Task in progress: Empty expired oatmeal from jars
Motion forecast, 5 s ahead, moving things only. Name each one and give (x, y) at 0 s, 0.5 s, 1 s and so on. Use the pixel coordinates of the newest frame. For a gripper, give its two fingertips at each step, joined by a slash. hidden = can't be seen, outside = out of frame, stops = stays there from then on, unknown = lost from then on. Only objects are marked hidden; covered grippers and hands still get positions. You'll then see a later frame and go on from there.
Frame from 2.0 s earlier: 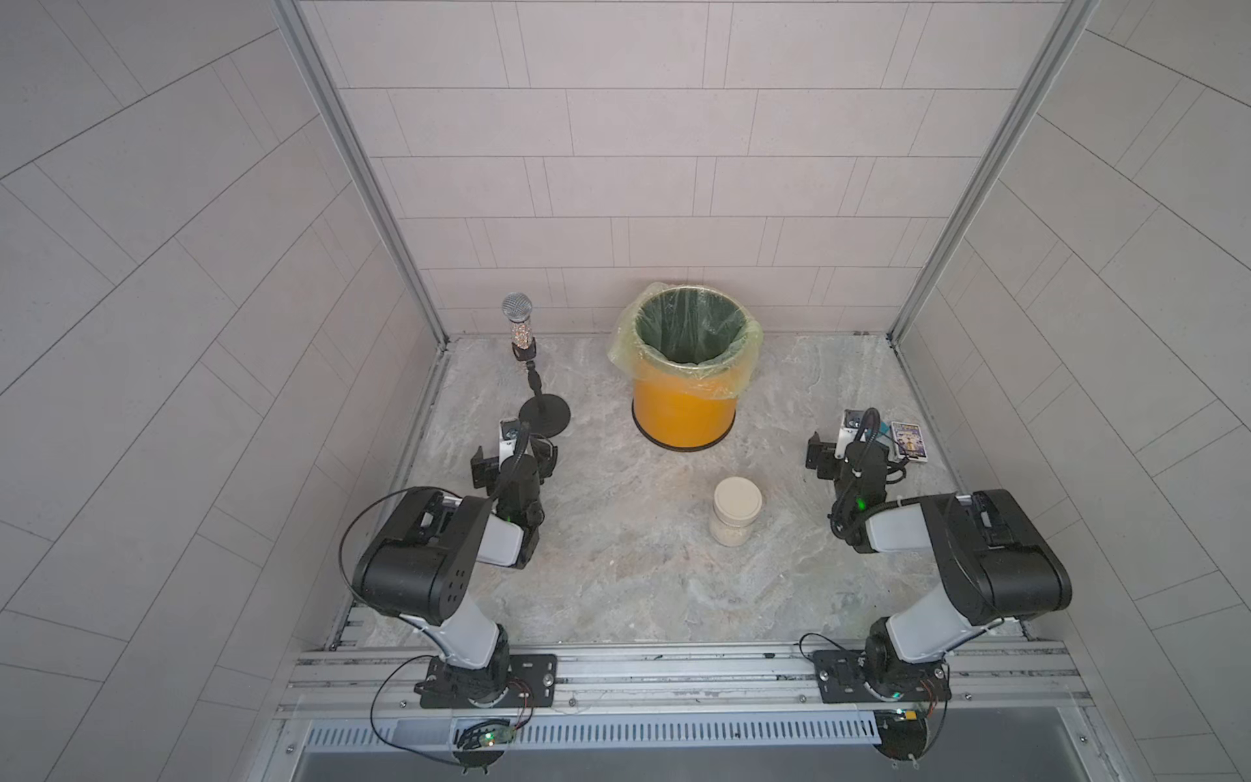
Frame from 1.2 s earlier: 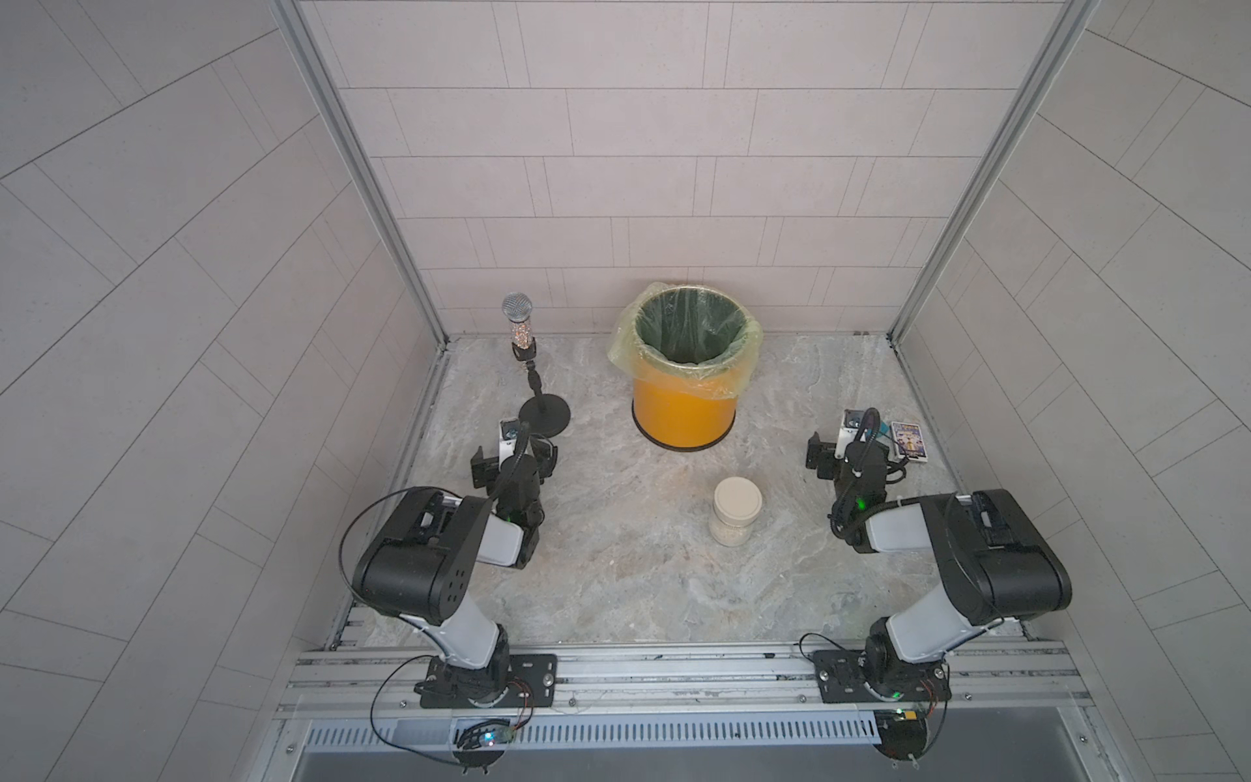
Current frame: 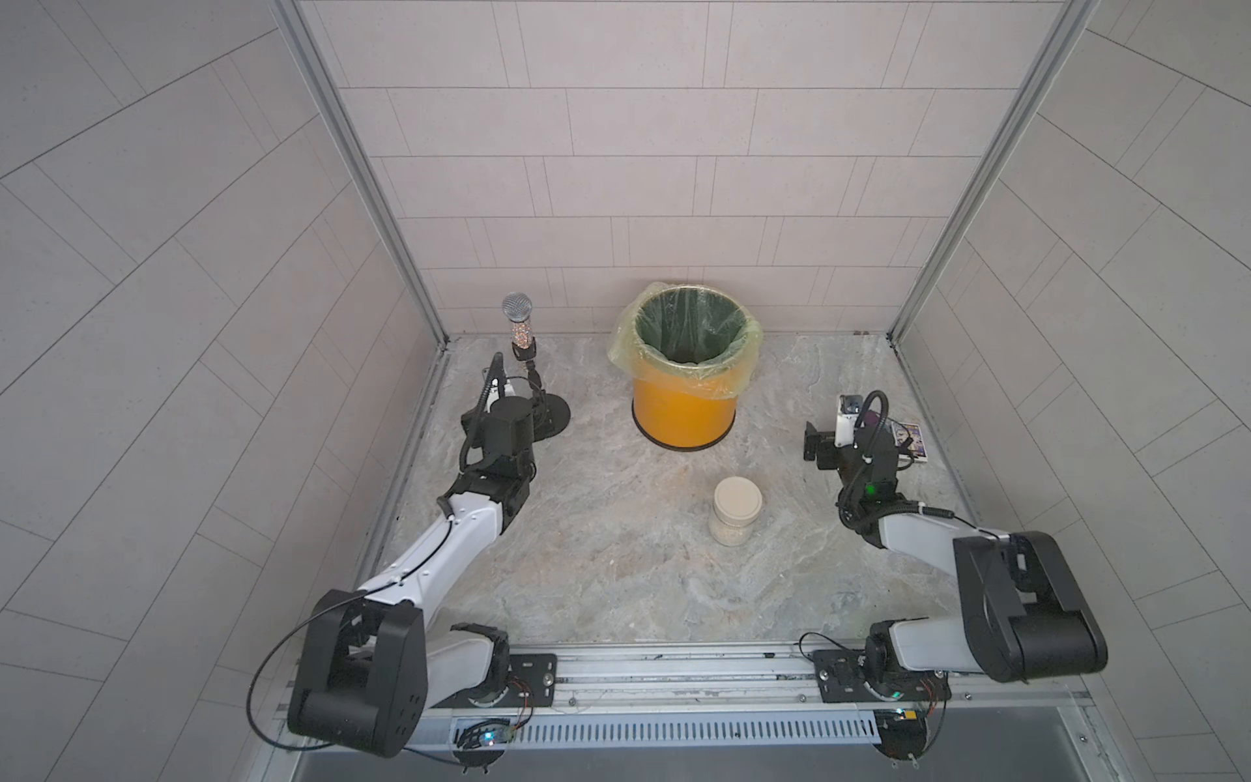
left gripper: (469, 411)/(543, 401) (557, 424)/(618, 420) (628, 494)/(687, 515) (653, 524)/(710, 549) (655, 538)/(711, 567) (651, 536)/(710, 563) (649, 536)/(708, 563) (649, 536)/(708, 563) (653, 535)/(711, 563) (671, 532)/(729, 561) (690, 532)/(745, 563)
right gripper: (807, 422)/(878, 428) (811, 389)/(874, 395) (799, 454)/(840, 435) (766, 520)/(798, 483) (741, 526)/(764, 487) (725, 522)/(749, 483) (720, 518)/(747, 481) (719, 520)/(748, 483) (721, 520)/(749, 483) (721, 520)/(748, 482) (721, 508)/(745, 475)

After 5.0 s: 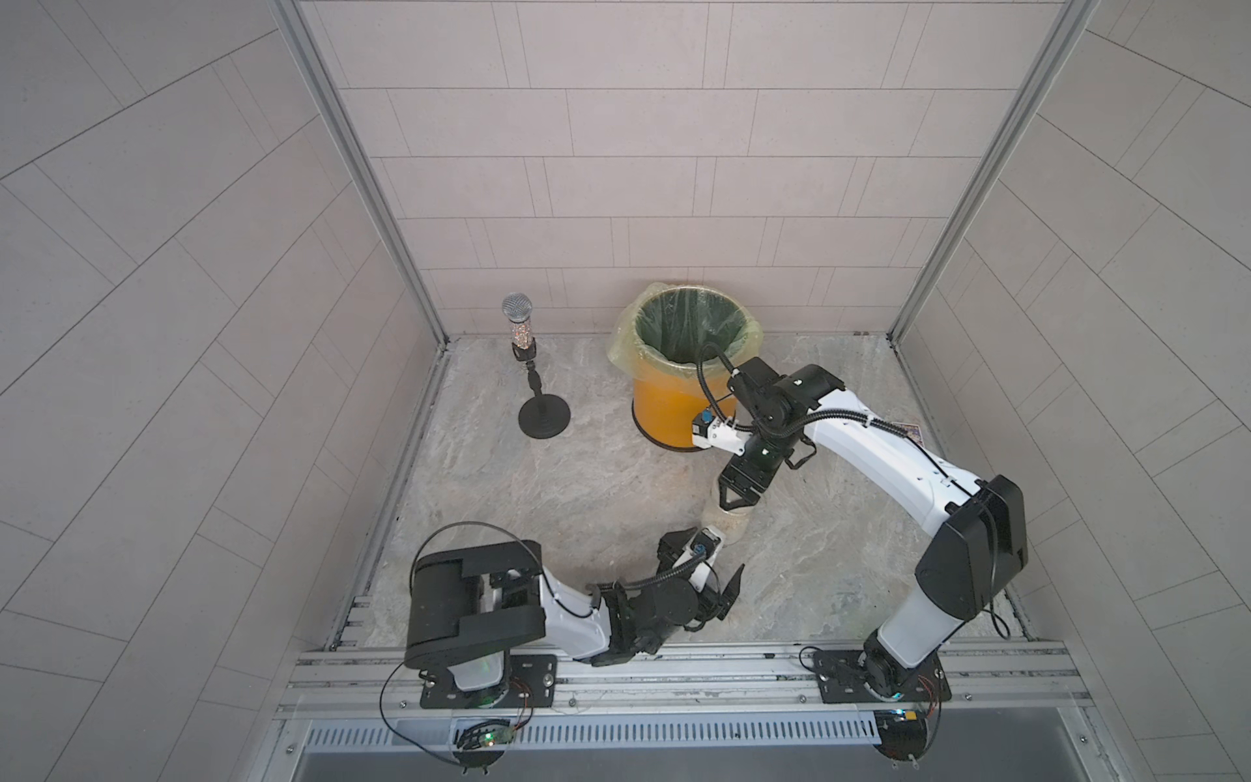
left gripper: (690, 532)/(745, 563) (694, 516)/(741, 542) stops

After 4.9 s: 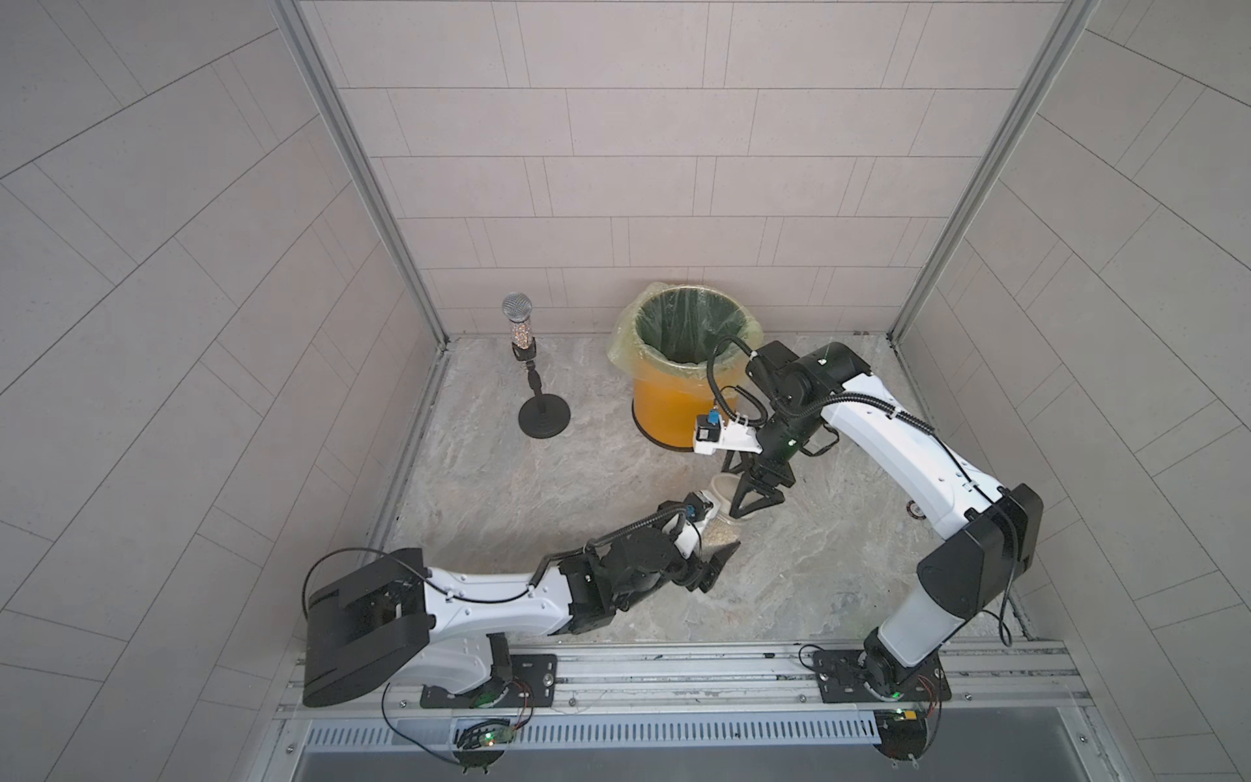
glass jar of oatmeal: (721, 518) (721, 518) (715, 510) (715, 510) (713, 512) (710, 512) (706, 508) (699, 496) stops
round beige jar lid: (733, 495) (733, 495) (727, 487) (727, 487) (726, 488) (732, 489) (762, 475) (791, 484) (802, 496) stops
left gripper: (692, 508)/(741, 542) (692, 508)/(741, 542) (686, 499)/(735, 532) (686, 499)/(735, 530) (683, 500)/(732, 531) (681, 500)/(731, 532) (677, 498)/(728, 528) (670, 490)/(719, 517) stops
right gripper: (733, 516)/(733, 471) (737, 520)/(731, 471) (723, 500)/(733, 463) (717, 499)/(735, 465) (719, 503)/(732, 467) (735, 509)/(735, 466) (762, 497)/(764, 452) (783, 506)/(796, 464) (792, 516)/(807, 476) (795, 510)/(810, 470) (792, 483)/(814, 445)

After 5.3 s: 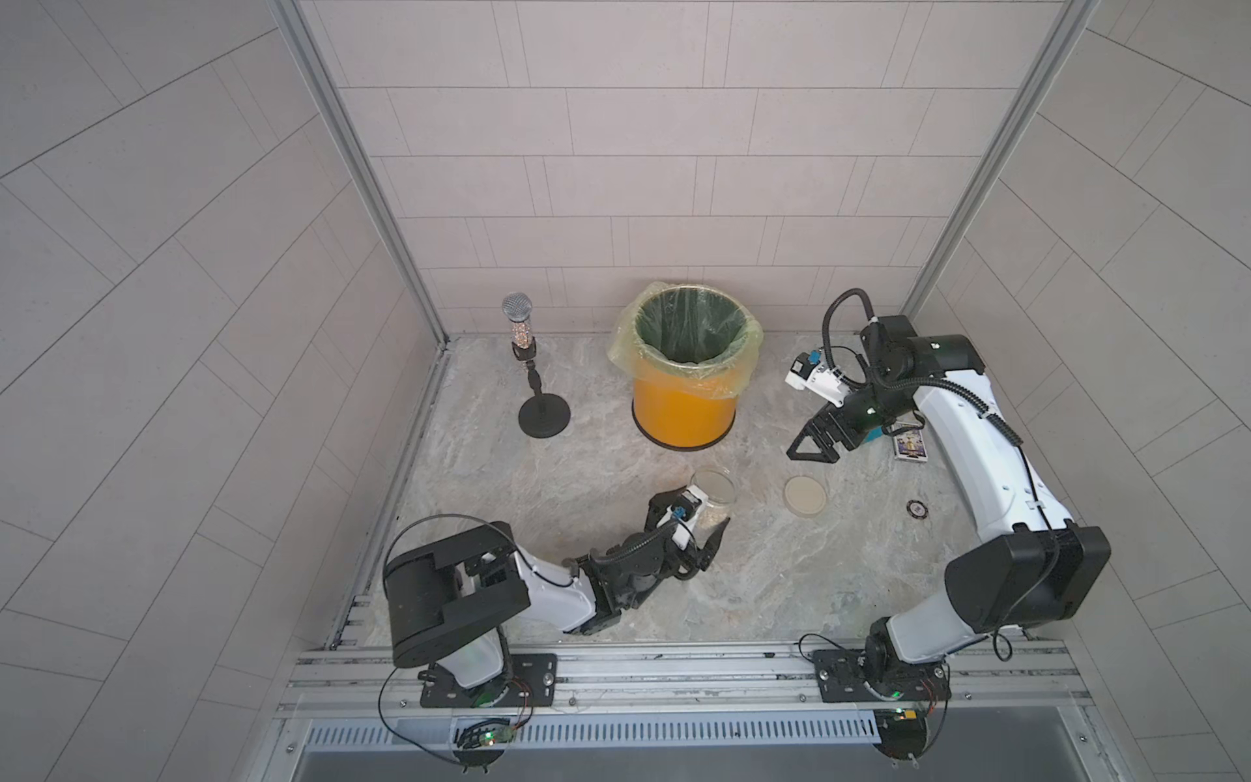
glass jar of oatmeal: (710, 500) (721, 504) (730, 506) (735, 508) (737, 508) (739, 507) (735, 501) stops
left gripper: (682, 489)/(731, 516) (695, 491)/(743, 518) (704, 491)/(751, 518) (708, 493)/(754, 520) (711, 493)/(757, 520) (712, 492)/(757, 518) (701, 490)/(750, 514) (683, 485)/(739, 507) (673, 474)/(732, 494) (680, 464)/(731, 482) (698, 463)/(733, 477)
right gripper: (788, 456)/(817, 418) (766, 474)/(795, 435) (747, 485)/(773, 446) (747, 481)/(770, 444) (747, 482)/(769, 446) (745, 482)/(764, 447) (742, 480)/(759, 445) (735, 484)/(753, 449) (725, 486)/(748, 450) (743, 479)/(770, 446) (765, 492)/(796, 460)

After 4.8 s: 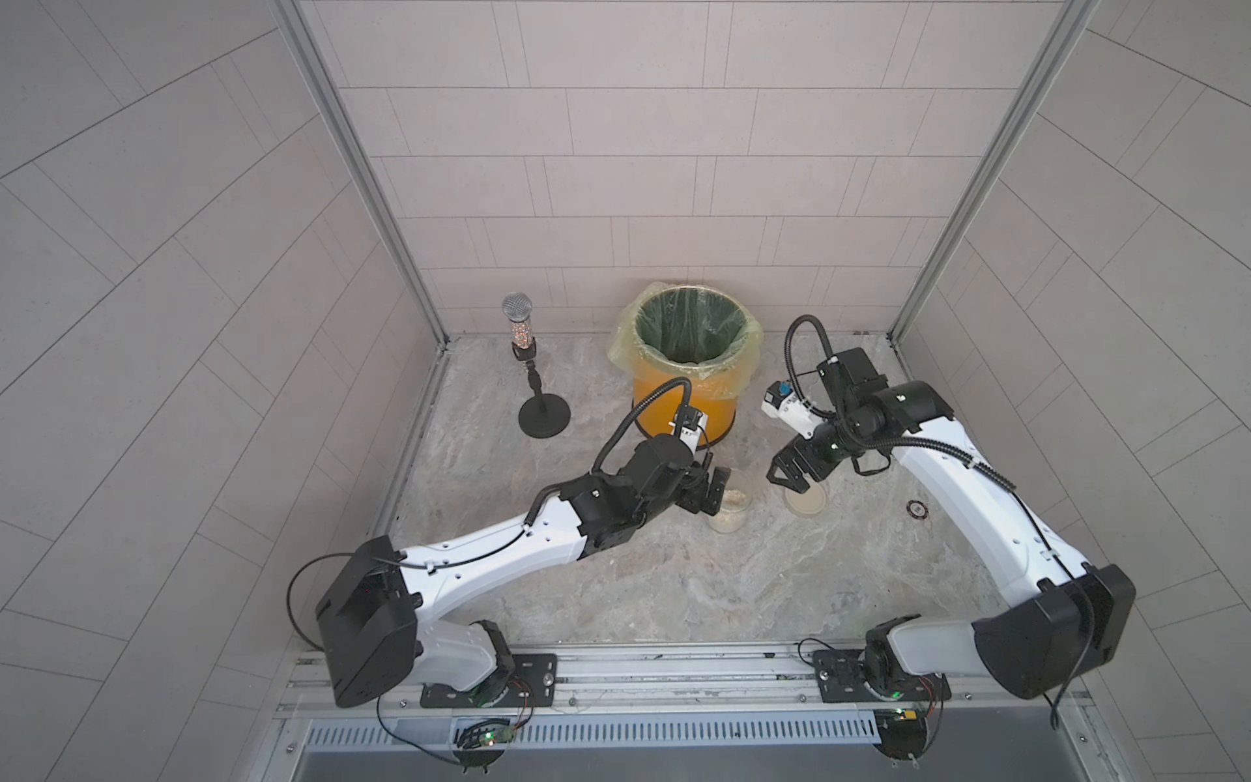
glass jar of oatmeal: (727, 502) (727, 502) (727, 502) (733, 500) (737, 502) (743, 500) (745, 487) (739, 478) (739, 475) stops
left gripper: (688, 457)/(731, 471) (710, 469)/(735, 483) (719, 479)/(727, 493) (723, 479)/(723, 495) (725, 481)/(723, 495) (723, 476)/(721, 492) (720, 464)/(716, 483) (721, 457)/(717, 476) (722, 454)/(716, 473) (727, 449)/(720, 468) (731, 437)/(726, 461)
right gripper: (766, 477)/(796, 446) (764, 508)/(796, 477) (760, 516)/(794, 483) (758, 518)/(792, 485) (758, 524)/(784, 487) (756, 522)/(775, 484) (747, 513)/(767, 475) (739, 501)/(760, 465) stops

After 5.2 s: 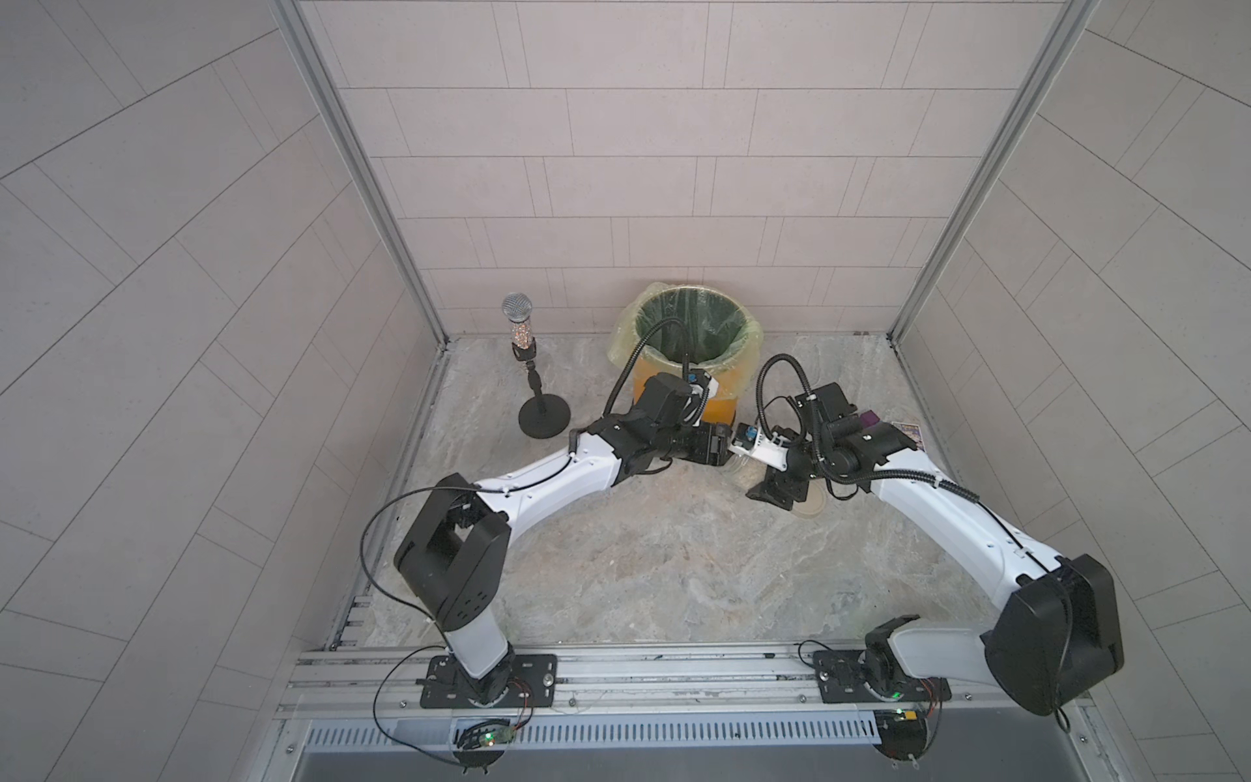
glass jar of oatmeal: (747, 465) (751, 446) (745, 381) (731, 339) (717, 305) (701, 321) (696, 326) (700, 335) stops
left gripper: (733, 432)/(729, 457) (739, 414)/(735, 438) (696, 340)/(694, 366) (676, 365)/(678, 388) (657, 390)/(663, 409) (646, 407)/(653, 424) (641, 411)/(651, 426) stops
right gripper: (745, 493)/(764, 456) (749, 471)/(768, 434) (745, 411)/(764, 371) (736, 367)/(744, 321) (728, 328)/(724, 279) (721, 329)/(698, 292) (718, 331)/(689, 298) (721, 341)/(692, 307) stops

